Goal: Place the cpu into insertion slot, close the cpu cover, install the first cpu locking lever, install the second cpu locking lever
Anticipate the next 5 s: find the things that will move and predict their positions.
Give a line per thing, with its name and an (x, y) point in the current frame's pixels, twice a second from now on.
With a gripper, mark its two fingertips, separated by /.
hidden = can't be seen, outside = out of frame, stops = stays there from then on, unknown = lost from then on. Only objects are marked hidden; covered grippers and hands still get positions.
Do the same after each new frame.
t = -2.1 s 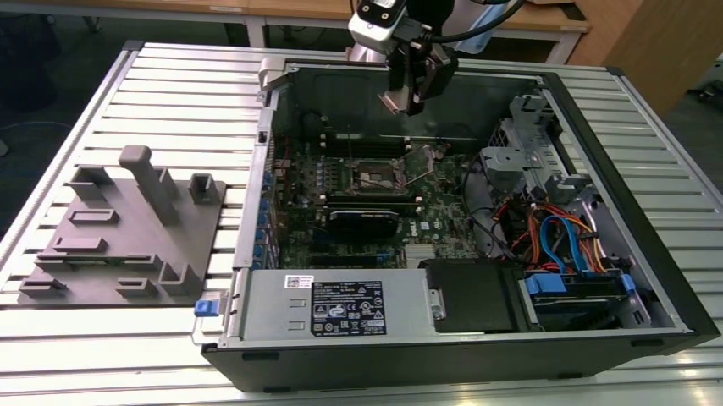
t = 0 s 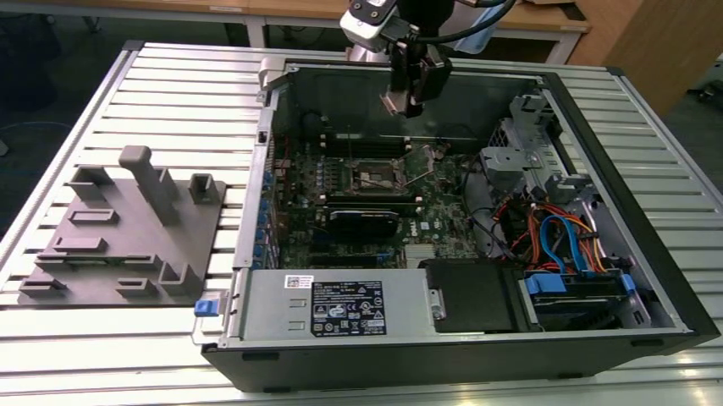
square cpu chip: (399, 103) (399, 103) (399, 103) (399, 103) (399, 103) (399, 104) (396, 106) (391, 110) (389, 115) (389, 119) (389, 121)
gripper: (409, 127)/(397, 105) (409, 127)/(397, 105) (409, 127)/(397, 105) (409, 127)/(397, 105) (409, 127)/(397, 105) (408, 128)/(397, 106) (404, 131)/(395, 109) (396, 135)/(387, 114) (394, 140)/(388, 118) stops

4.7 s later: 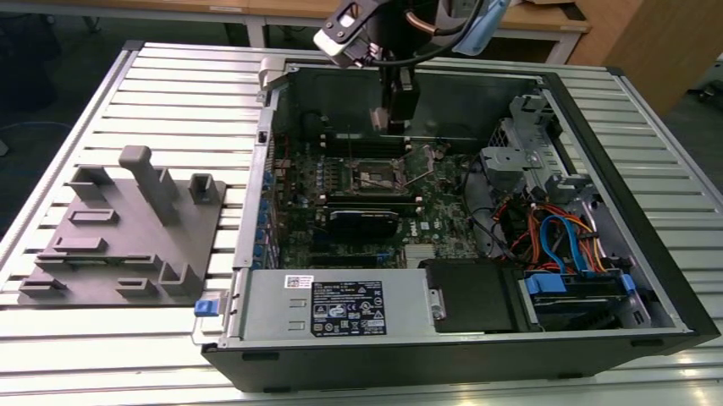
square cpu chip: (389, 121) (389, 121) (389, 122) (389, 122) (388, 124) (387, 129) (387, 133) (386, 137) (385, 141) (384, 145) (383, 149)
gripper: (393, 143)/(388, 122) (392, 144)/(388, 122) (392, 144)/(388, 123) (392, 145)/(388, 123) (392, 147)/(387, 125) (391, 152)/(386, 130) (390, 156)/(386, 135) (389, 160)/(385, 139) (388, 165)/(384, 143) (388, 169)/(384, 147) (387, 171)/(383, 150)

